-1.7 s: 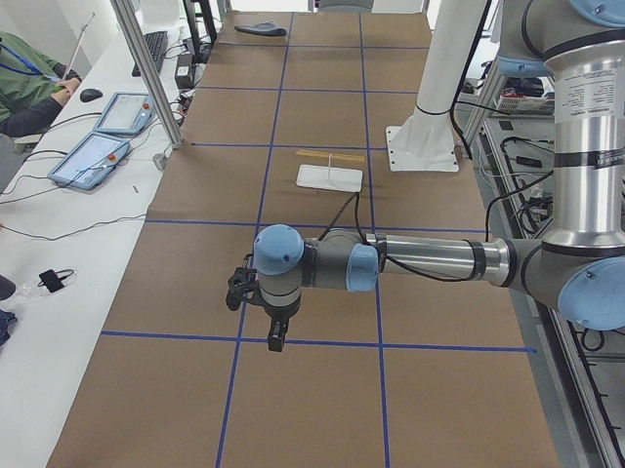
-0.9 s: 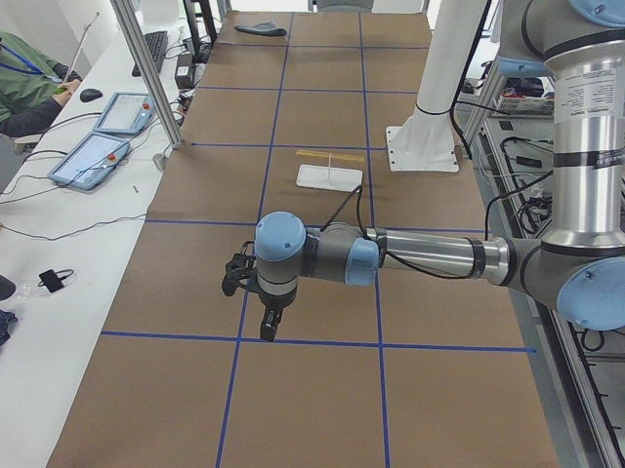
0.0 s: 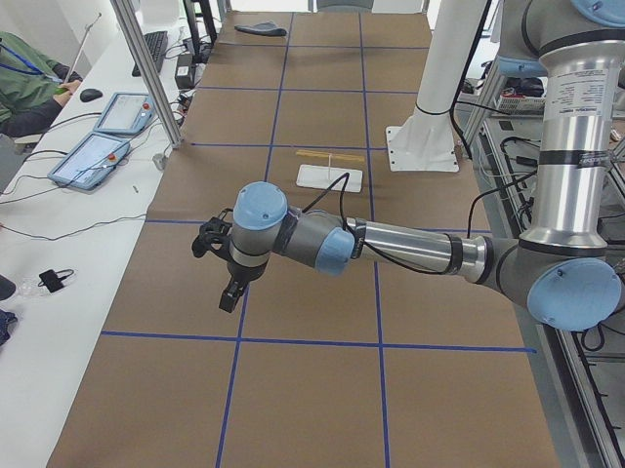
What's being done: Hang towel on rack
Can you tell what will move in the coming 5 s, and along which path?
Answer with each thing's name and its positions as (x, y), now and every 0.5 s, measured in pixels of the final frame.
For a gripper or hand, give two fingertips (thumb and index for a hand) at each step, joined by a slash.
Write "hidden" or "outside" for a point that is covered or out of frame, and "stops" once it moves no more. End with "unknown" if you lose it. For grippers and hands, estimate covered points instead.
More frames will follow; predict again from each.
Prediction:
grey and blue towel: (262, 29) (262, 29) (262, 29) (262, 29) (262, 29) (262, 29) (261, 29) (260, 32) (260, 37) (263, 47) (269, 61)
long reacher tool with green handle: (77, 54) (77, 54) (77, 54) (77, 54) (77, 54) (77, 54) (77, 54) (76, 50) (73, 44) (75, 39) (83, 36)
hand on the right: (67, 82)/(61, 86) (67, 82)/(61, 86) (67, 82)/(61, 86) (67, 82)/(61, 86) (67, 82)/(61, 86) (67, 82)/(61, 86) (67, 82)/(61, 86) (84, 70)/(82, 72) (119, 46)/(124, 43) (139, 34)/(149, 29) (144, 35)/(153, 31)
robot's left gripper: (231, 307)/(250, 276) (225, 306)/(244, 276) (225, 307)/(244, 276) (225, 307)/(245, 277) (224, 306)/(244, 276) (222, 304)/(242, 274) (222, 303)/(242, 274) (222, 304)/(242, 274) (219, 298)/(240, 269) (213, 277)/(236, 250) (213, 237)/(231, 211)
robot's right gripper: (301, 0)/outside (295, 10)/outside (288, 24)/(284, 14) (287, 34)/(284, 24) (287, 36)/(284, 26) (287, 36)/(285, 30) (286, 35)/(285, 32) (278, 27)/(278, 27) (263, 21)/(263, 21) (257, 29)/(257, 29) (265, 38)/(265, 38)

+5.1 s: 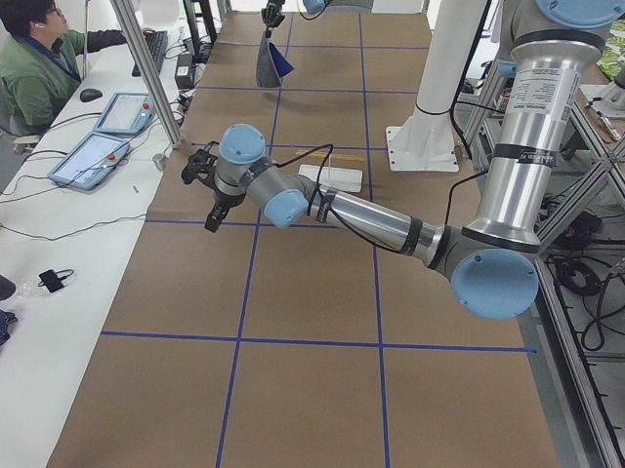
grey and blue towel: (270, 64) (280, 76) (289, 88) (295, 100) (294, 103) (291, 99) (289, 96) (287, 93) (285, 90) stops
long reacher tool with green handle: (85, 35) (86, 34) (87, 33) (91, 30) (93, 28) (95, 28) (96, 28) (98, 29) (100, 29) stops
hand on the right: (146, 35)/(154, 31) (146, 36)/(155, 32) (146, 36)/(155, 32) (150, 39)/(160, 36) (152, 40)/(162, 38) (142, 42)/(149, 41) (121, 47)/(123, 49) (100, 52)/(96, 57) (92, 55)/(85, 61) (92, 57)/(84, 63) (92, 59)/(83, 66)
robot's left gripper: (214, 228)/(230, 202) (228, 177)/(232, 150) (246, 141)/(239, 117) (261, 125)/(251, 103) (278, 117)/(265, 95) (288, 109)/(274, 89) (290, 102)/(273, 83) (286, 98)/(267, 81) (285, 95)/(265, 79) stops
robot's right gripper: (267, 39)/(267, 39) (278, 55)/(278, 55) (291, 71)/(290, 71) (297, 78)/(297, 78) (294, 76)/(293, 75) (288, 71)/(288, 71) (280, 64)/(280, 64) (279, 60)/(279, 60) (283, 61)/(283, 61) (282, 60)/(282, 60) (280, 56)/(279, 56)

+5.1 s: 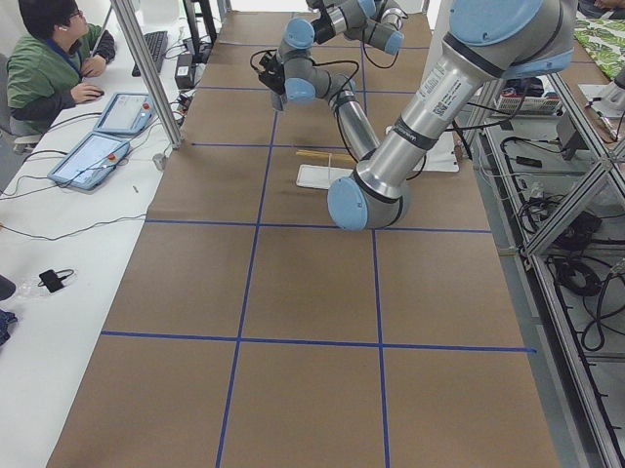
grey and blue towel: (282, 86) (282, 85) (278, 87) (268, 94) (261, 102) (262, 110) (265, 118) (289, 129) (306, 142) (309, 158) (311, 168)
long reacher tool with green handle: (103, 28) (103, 28) (102, 29) (99, 30) (97, 31) (96, 32) (96, 32) (98, 32) (98, 33) (92, 39) (86, 46)
hand on the left: (97, 96)/(103, 92) (90, 92)/(97, 88) (85, 87)/(91, 84) (83, 77)/(89, 79) (82, 70)/(88, 75) (82, 70)/(88, 75) (82, 70)/(88, 75) (83, 68)/(88, 74) (80, 69)/(86, 75) (71, 75)/(76, 82) (60, 83)/(66, 89)
hand on the right: (92, 59)/(83, 66) (92, 58)/(84, 65) (101, 54)/(95, 60) (130, 44)/(134, 45) (150, 36)/(161, 35) (150, 38)/(161, 36) (150, 39)/(160, 38) (140, 44)/(149, 42) (134, 47)/(142, 45) stops
robot's left gripper: (288, 90)/(267, 74) (289, 90)/(269, 75) (281, 84)/(273, 78) (270, 77)/(270, 76) (253, 79)/(252, 78) (244, 88)/(243, 88) (269, 94)/(269, 94) (306, 111)/(306, 110) (314, 132)/(314, 132) (311, 163)/(311, 162) (304, 176)/(306, 171)
robot's right gripper: (279, 54)/(279, 54) (277, 50)/(277, 50) (279, 52)/(279, 52) (284, 57)/(284, 57) (297, 56)/(292, 55) (296, 67)/(291, 63) (273, 66)/(272, 57) (261, 58)/(260, 48) (260, 49)/(257, 38) (262, 42)/(257, 30) (263, 40)/(256, 28)

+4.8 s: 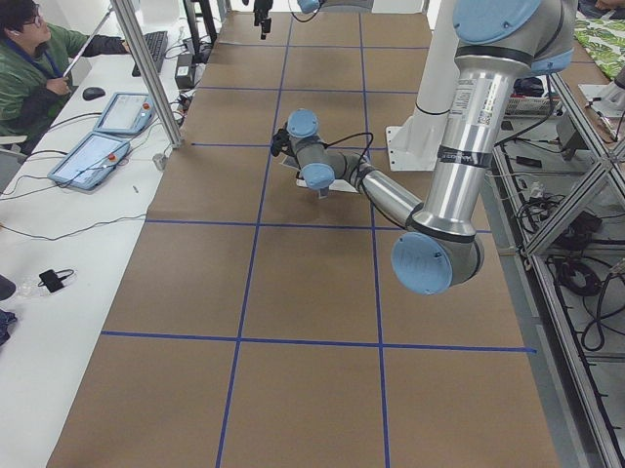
long reacher tool with green handle: (88, 43) (81, 51) (74, 59) (68, 61) (63, 61) (61, 60) (61, 59) (47, 50) (49, 46) (110, 66) (170, 86)
hand on the left: (64, 79)/(70, 86) (51, 89)/(57, 96) (38, 100)/(44, 106) (32, 103)/(38, 108) (30, 103)/(36, 108) (30, 104)/(36, 109) (30, 105)/(37, 110) (30, 101)/(38, 107) (39, 93)/(49, 99) (66, 86)/(75, 92) (92, 78)/(102, 85)
hand on the right: (134, 48)/(142, 46) (128, 52)/(137, 50) (122, 56)/(133, 54) (107, 60)/(118, 57) (90, 63)/(100, 61) (77, 63)/(82, 63) (66, 61)/(65, 64) (49, 55)/(45, 60) (33, 47)/(29, 53) outside outside
robot's left gripper: (307, 173)/(308, 172) (291, 183)/(298, 167) (252, 218)/(264, 196) (217, 271)/(236, 247) (231, 356)/(249, 323) (253, 370)/(269, 335) (255, 361)/(272, 327) (254, 359)/(271, 325) stops
robot's right gripper: (263, 40)/(256, 28) (263, 39)/(257, 28) (267, 30)/(264, 20) (286, 23)/(284, 14) (300, 17)/(299, 8) stops

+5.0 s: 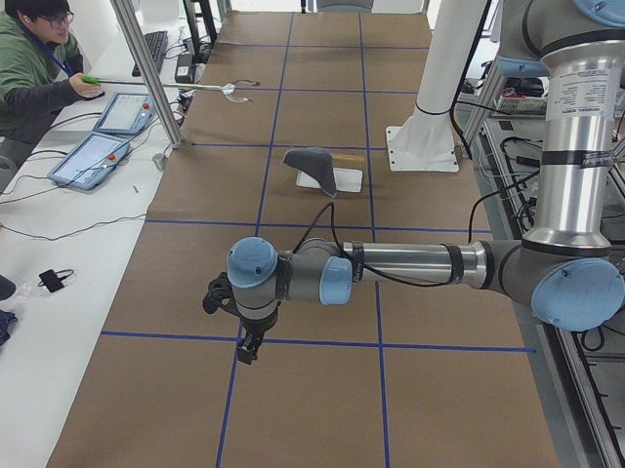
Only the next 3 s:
grey and blue towel: (312, 166) (312, 166) (315, 145) (325, 74) (325, 40) (318, 31) (316, 32)
long reacher tool with green handle: (168, 86) (197, 96) (219, 92) (226, 54) (236, 35) (248, 29) (230, 37)
hand on the left: (91, 79)/(101, 86) (116, 68)/(123, 76) (138, 56)/(143, 65) (152, 45)/(158, 53) (166, 36)/(174, 42) (182, 26)/(190, 33) (157, 38)/(165, 45)

